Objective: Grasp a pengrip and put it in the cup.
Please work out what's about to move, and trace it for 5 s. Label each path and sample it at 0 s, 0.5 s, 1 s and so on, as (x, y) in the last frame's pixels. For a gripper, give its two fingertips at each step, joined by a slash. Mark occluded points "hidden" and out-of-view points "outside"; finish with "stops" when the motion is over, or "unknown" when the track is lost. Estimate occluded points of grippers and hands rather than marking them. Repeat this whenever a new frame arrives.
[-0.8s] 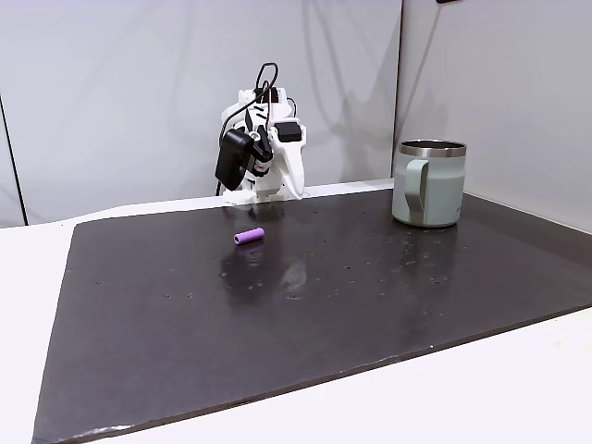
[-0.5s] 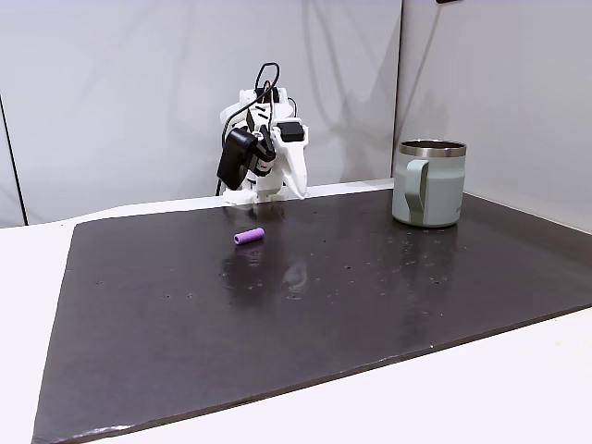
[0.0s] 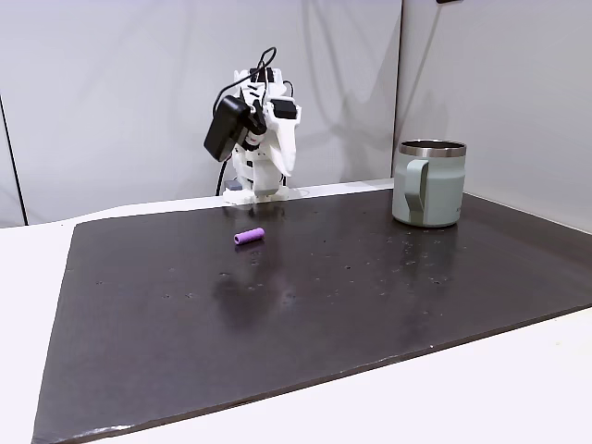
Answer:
purple pen grip: (249, 236) (249, 236) (249, 236) (249, 236) (250, 236) (254, 234) (282, 191) (346, 133) hidden hidden hidden
white robot gripper: (287, 176)/(290, 175) (248, 148)/(253, 149) (250, 186)/(258, 178) (240, 218)/(249, 221) (234, 237)/(245, 249) (243, 235)/(251, 244) (273, 192)/(278, 196) (337, 134)/(343, 135) (384, 115)/(400, 112) (411, 119)/(443, 108) (426, 121)/(468, 106)

